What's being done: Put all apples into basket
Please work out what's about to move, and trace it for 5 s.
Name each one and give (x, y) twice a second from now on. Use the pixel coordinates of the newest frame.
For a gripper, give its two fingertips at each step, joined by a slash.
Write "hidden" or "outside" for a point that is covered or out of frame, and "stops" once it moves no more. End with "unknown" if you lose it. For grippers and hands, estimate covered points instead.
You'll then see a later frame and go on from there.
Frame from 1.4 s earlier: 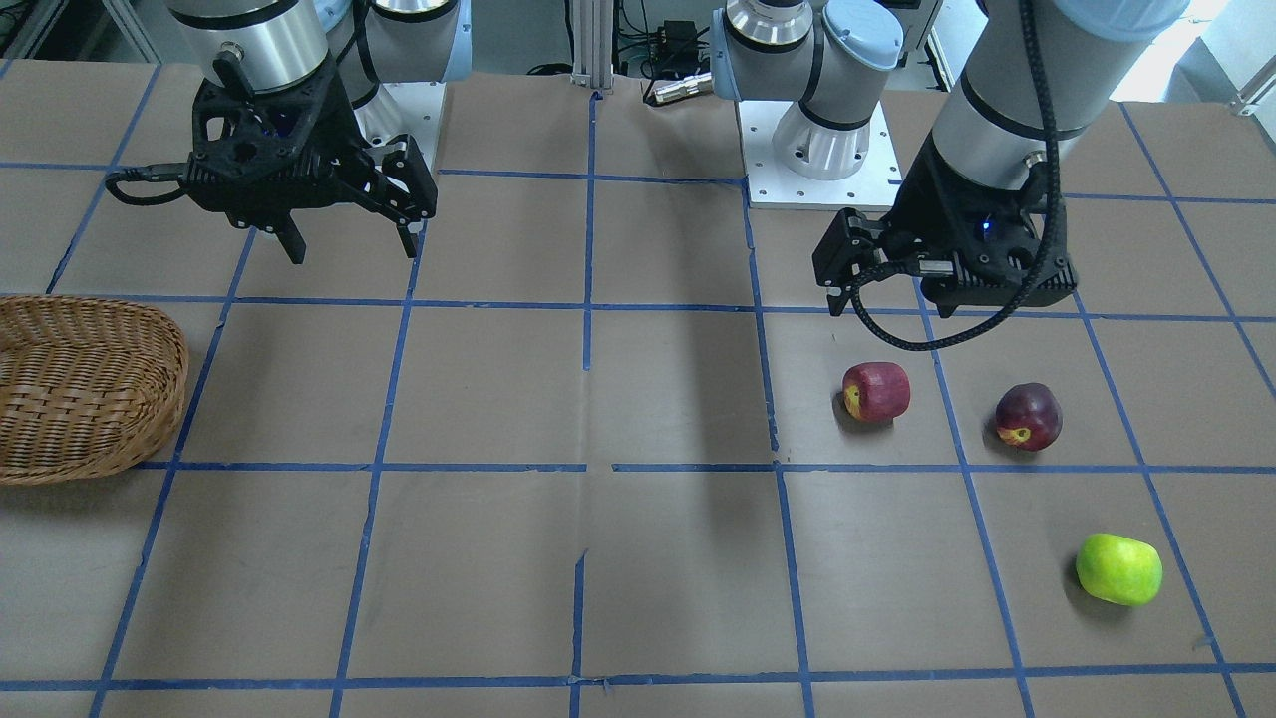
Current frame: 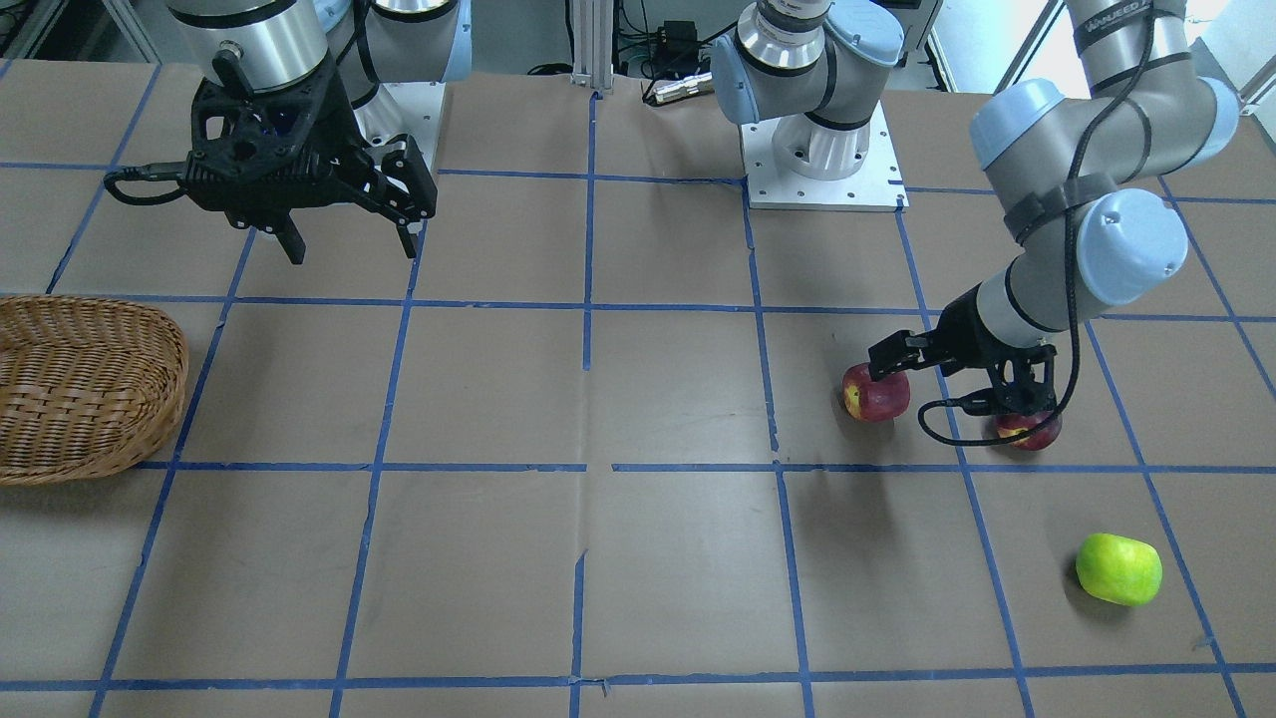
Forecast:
red apple: (875, 391) (880, 396) (886, 401) (811, 421) (704, 447) (597, 473) (581, 480) (580, 483) (580, 483) (580, 483) hidden
robot's left gripper: (939, 367)/(875, 372) (908, 392)/(849, 396) (889, 394)/(846, 399) (808, 421)/(759, 431) (647, 454)/(593, 460) (633, 466)/(562, 470) (810, 477)/(737, 483) (1057, 439)/(985, 430) (1094, 448)/(1029, 424) (1080, 446)/(1019, 421) (1063, 426)/(1006, 403)
robot's right gripper: (411, 253)/(308, 258) (410, 253)/(306, 257) (409, 252)/(306, 257) (407, 252)/(303, 257) (408, 252)/(305, 257) (409, 252)/(305, 256) (412, 253)/(310, 258) (456, 335)/(361, 335) (582, 425)/(499, 420) (617, 472)/(541, 469) (609, 495)/(538, 495)

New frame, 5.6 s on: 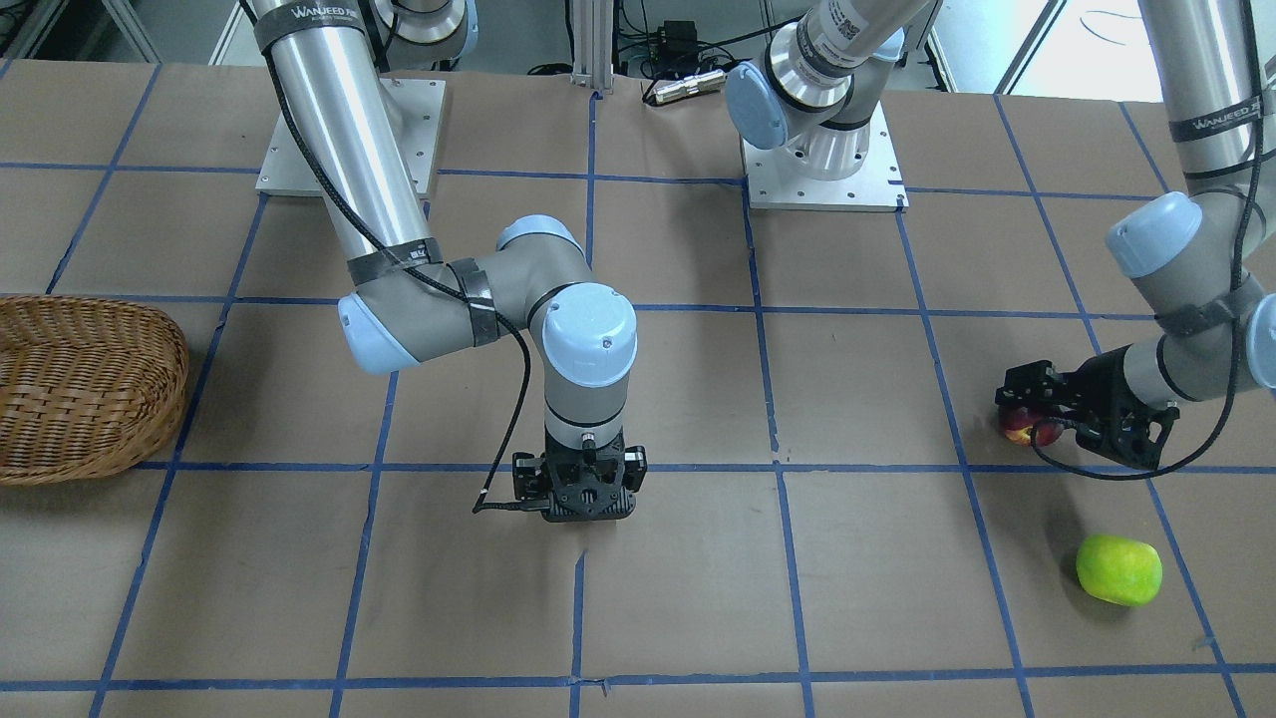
red apple: hidden (361, 477) (183, 422) (50, 384) (18, 381) (0, 379) stops
dark purple apple: (1027, 417) (1042, 424) (1024, 436) (940, 449) (776, 464) (662, 471) (615, 466) (602, 465) stops
robot's left gripper: (1052, 423)/(997, 400) (1061, 430)/(1011, 411) (1077, 435)/(1023, 419) (952, 449)/(891, 442) (740, 454)/(679, 460) (624, 463)/(565, 472) (669, 456)/(600, 468) (937, 457)/(870, 464) (1165, 491)/(1090, 483) (1201, 547)/(1124, 535) (1158, 564)/(1090, 551)
robot's right gripper: (592, 504)/(535, 507) (433, 492)/(364, 494) (208, 436)/(134, 437) (54, 377)/outside outside outside (22, 363)/outside (186, 400)/(98, 409) (403, 436)/(321, 435) (590, 464)/(514, 456) (641, 470)/(568, 472)

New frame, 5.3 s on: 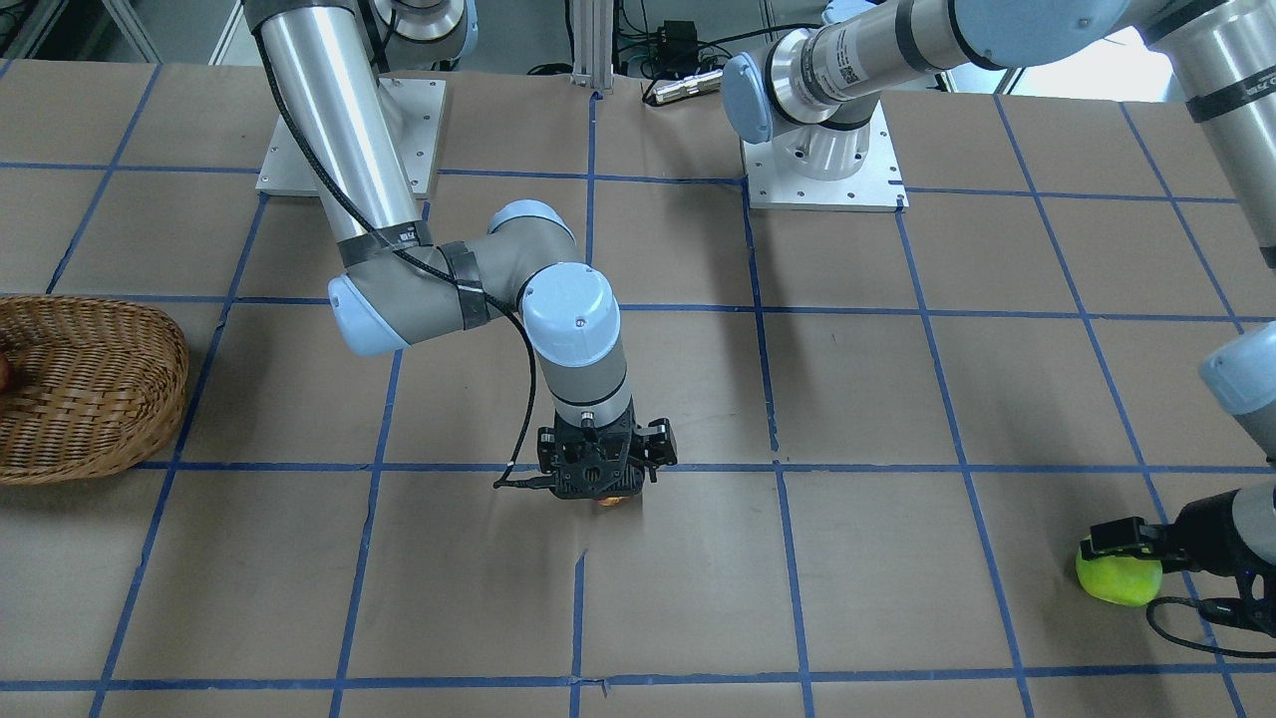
dark purple apple: (602, 465) (579, 468) (353, 446) (93, 421) (21, 411) (25, 396) (34, 389) stops
green apple: (1119, 568) (1131, 574) (1137, 572) (1142, 569) (1078, 550) (916, 518) (778, 504) (685, 507) (592, 511) stops
robot's left gripper: (1147, 563)/(1080, 550) (1154, 567)/(1092, 555) (1169, 567)/(1106, 555) (1168, 559)/(1105, 547) (1125, 542)/(1060, 534) (941, 496)/(877, 502) (748, 481)/(683, 501) (631, 496)/(568, 521) (620, 486)/(556, 507) (679, 490)/(605, 499) (835, 390)/(792, 390)
robot's right gripper: (643, 476)/(574, 481) (620, 481)/(559, 487) (446, 460)/(373, 460) (152, 423)/(73, 427) (50, 403)/outside (58, 373)/outside (130, 388)/(37, 402) (288, 408)/(199, 409) (420, 427)/(338, 422) (463, 454)/(381, 451) (539, 477)/(457, 477)

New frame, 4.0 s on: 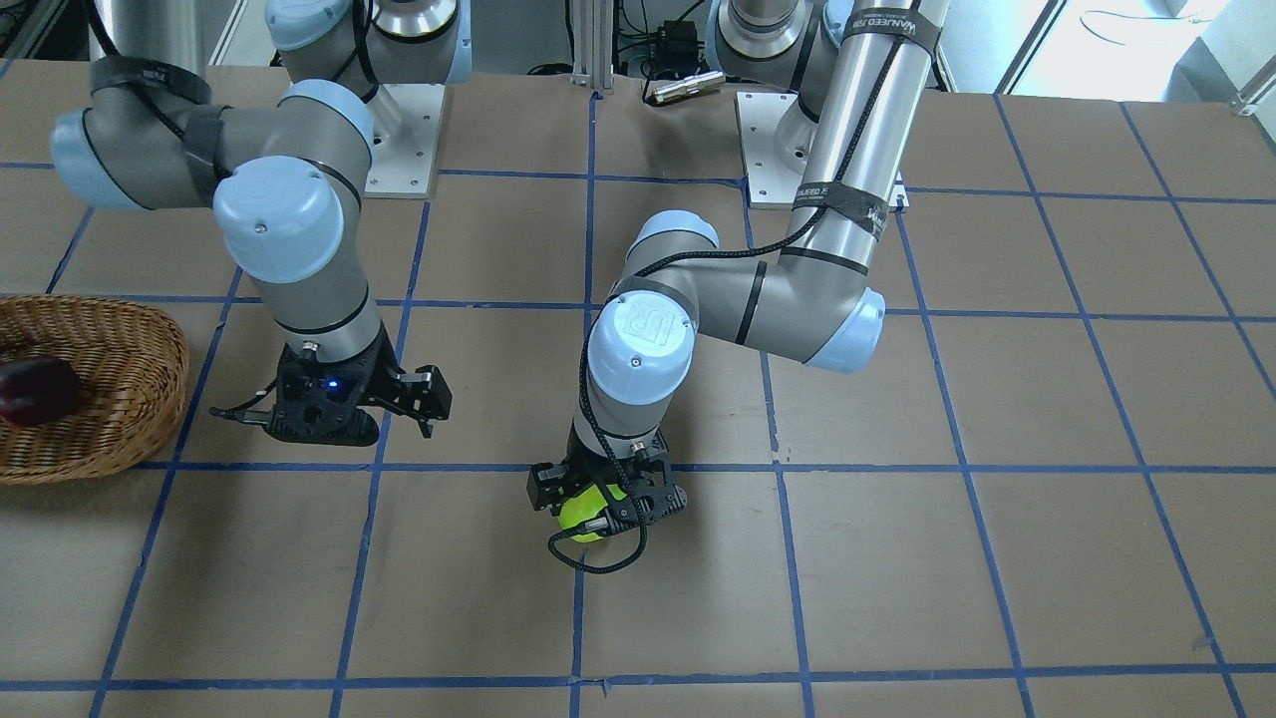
green apple: (592, 511) (594, 508) (595, 506) (596, 504) (591, 503) (587, 501) (384, 475) (252, 439) (160, 401) (114, 376) (130, 369)
robot's left gripper: (620, 486)/(556, 507) (679, 490)/(605, 499) (835, 390)/(792, 390) (944, 248)/(944, 248) (923, 246)/(923, 246) (883, 259)/(883, 259) (870, 270)/(870, 270) (899, 299)/(847, 297) (945, 293)/(843, 290) (957, 292)/(857, 292) (956, 293)/(857, 292)
robot's right gripper: (420, 427)/(338, 422) (463, 454)/(381, 451) (539, 477)/(457, 477) (617, 490)/(540, 492) (629, 499)/(557, 503) (627, 502)/(560, 510) (469, 471)/(393, 480) (210, 429)/(123, 442) (129, 383)/(48, 394) (127, 342)/(36, 350) (114, 251)/(13, 252)

